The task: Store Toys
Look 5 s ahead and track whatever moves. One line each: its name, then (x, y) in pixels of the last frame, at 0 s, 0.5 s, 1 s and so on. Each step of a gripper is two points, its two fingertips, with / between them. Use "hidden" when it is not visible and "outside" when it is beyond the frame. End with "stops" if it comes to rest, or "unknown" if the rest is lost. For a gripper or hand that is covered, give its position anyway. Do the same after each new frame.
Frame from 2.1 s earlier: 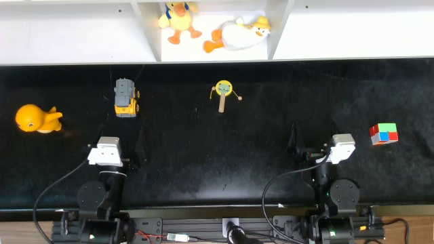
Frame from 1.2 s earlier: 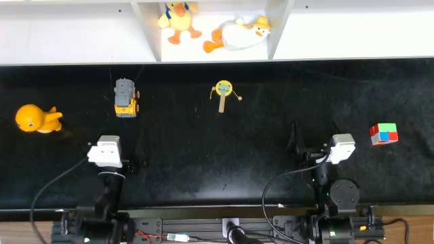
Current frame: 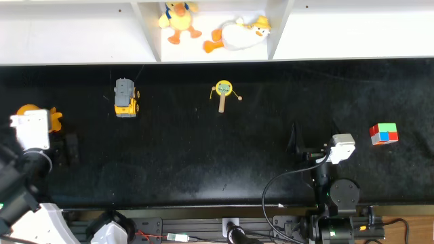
orange dinosaur toy: (38, 119) (38, 119) (38, 119) (38, 119) (36, 114) (33, 104) (31, 84) (28, 63) (29, 49) (34, 46) (34, 45)
robot's left gripper: (33, 137)/(75, 133) outside/(35, 134) (3, 125)/(40, 122) (13, 121)/(48, 119) (18, 122)/(44, 120) (26, 108)/(28, 108) (7, 68)/(9, 68) (24, 55)/(26, 55) (17, 49)/(18, 49) (26, 47)/(28, 47) (26, 47)/(28, 47)

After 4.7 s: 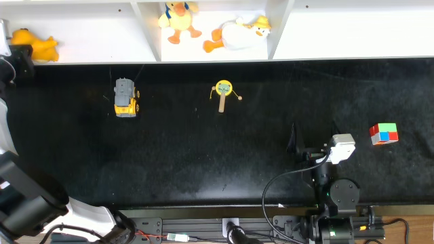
robot's left gripper: (26, 47)/(28, 47) (25, 47)/(27, 47) (24, 44)/(26, 44) (25, 43)/(27, 43) (28, 38)/(30, 38) (30, 37)/(33, 36) (17, 42)/(50, 38) (21, 47)/(54, 43) (13, 60)/(46, 54) (48, 98)/(84, 94) (97, 110)/(129, 111)

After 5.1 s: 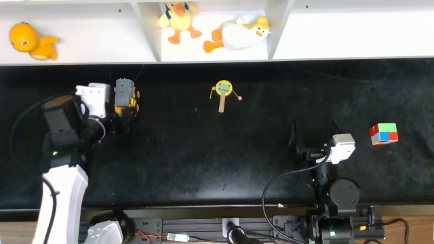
yellow and grey toy truck: (126, 98) (126, 98) (126, 98) (125, 99) (117, 91) (109, 69) (107, 50) (106, 40) stops
robot's left gripper: (102, 106)/(134, 108) (111, 102)/(140, 103) (114, 102)/(136, 103) (116, 103)/(134, 103) (104, 95)/(124, 96) (98, 75)/(118, 75) (95, 53)/(114, 52) (95, 44)/(114, 43) (92, 57)/(123, 54) (83, 86)/(120, 86) (115, 120)/(151, 128)

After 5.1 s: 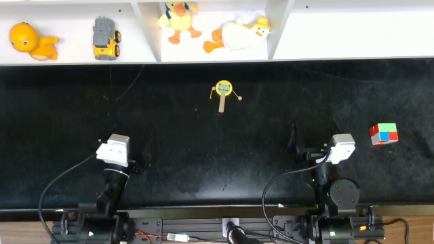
robot's left gripper: (117, 125)/(152, 132) (107, 124)/(144, 129) stops
robot's right gripper: (296, 122)/(332, 120) (296, 122)/(332, 120) (296, 122)/(332, 120) (297, 123)/(334, 122) (278, 125)/(315, 127) (239, 129)/(274, 134) (219, 121)/(251, 125) (216, 103)/(247, 108) (212, 107)/(242, 109) (220, 109)/(230, 109) (224, 111)/(227, 111)

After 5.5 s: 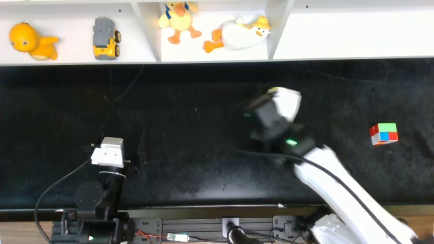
yellow rattle drum: (275, 100) (330, 77) (313, 39) (309, 30) (302, 33) stops
robot's right gripper: (271, 121)/(274, 122) (320, 101)/(324, 102) (311, 65)/(315, 65) (309, 51)/(312, 51) (300, 52)/(312, 51) (295, 70)/(324, 67) (317, 97)/(357, 96) (325, 97)/(366, 99) (396, 129)/outside (411, 148)/outside (396, 141)/outside

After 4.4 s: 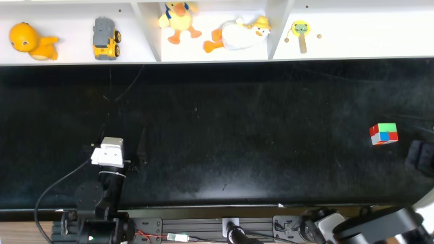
robot's right gripper: (412, 151)/outside (401, 144)/outside (377, 141)/(412, 137) (372, 137)/(406, 134) (365, 138)/(396, 134) (372, 137)/(391, 134) (384, 110)/(404, 107) (377, 95)/(401, 92) (385, 121)/(412, 122) (377, 130)/(405, 130) (375, 131)/(404, 131)

